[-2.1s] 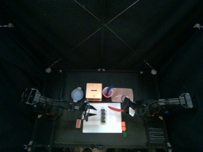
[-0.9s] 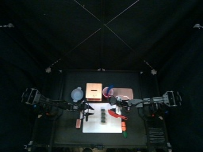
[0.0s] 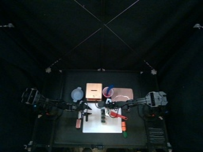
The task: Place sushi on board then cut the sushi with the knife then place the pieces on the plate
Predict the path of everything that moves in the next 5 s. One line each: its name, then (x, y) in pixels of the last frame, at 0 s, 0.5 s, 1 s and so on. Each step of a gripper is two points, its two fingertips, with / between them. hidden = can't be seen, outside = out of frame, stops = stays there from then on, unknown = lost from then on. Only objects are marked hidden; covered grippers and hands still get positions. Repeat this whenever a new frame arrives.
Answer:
sushi roll piece: (103, 111) (103, 111) (104, 110) (108, 107) (115, 101) (117, 95) stops
robot's right gripper: (104, 112)/(105, 106) (104, 113)/(105, 106) (104, 112)/(104, 107) (107, 110)/(107, 106) (115, 103)/(117, 99) (118, 98)/(120, 94) (117, 99)/(119, 94) (109, 112)/(110, 106) (105, 116)/(106, 110) stops

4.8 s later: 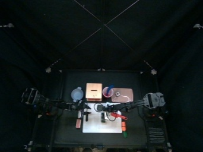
sushi roll piece: (103, 114) (103, 114) (112, 105) (119, 98) (120, 98) hidden (120, 98) stops
sushi roll piece: (103, 118) (103, 118) (103, 118) (103, 118) (103, 118) (103, 118) (103, 118) (103, 118) (103, 118) (103, 117) (107, 113)
robot's right gripper: (104, 116)/(105, 110) (105, 115)/(105, 111) (112, 108)/(113, 104) (119, 100)/(121, 96) (119, 101)/(122, 95) (112, 111)/(114, 105) (106, 119)/(107, 112) (105, 121)/(105, 114) (104, 121)/(105, 114) (105, 120)/(105, 114) (107, 116)/(107, 112)

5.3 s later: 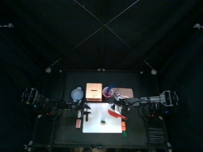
sushi roll piece: (113, 107) (125, 100) (126, 98) (126, 98) (126, 98) (126, 98) (126, 98) (126, 98) (126, 98) hidden hidden
sushi roll piece: (103, 122) (103, 122) (103, 122) (103, 122) (103, 122) (103, 122) (103, 122) (104, 120) (111, 111) (119, 102) (122, 98)
robot's right gripper: (113, 110)/(114, 106) (126, 102)/(128, 99) (127, 100)/(130, 96) (123, 103)/(127, 98) (113, 116)/(114, 110) (106, 124)/(107, 118) (104, 125)/(105, 118) (104, 124)/(104, 120) (110, 113)/(111, 109) (121, 99)/(123, 96) (125, 95)/(129, 92)

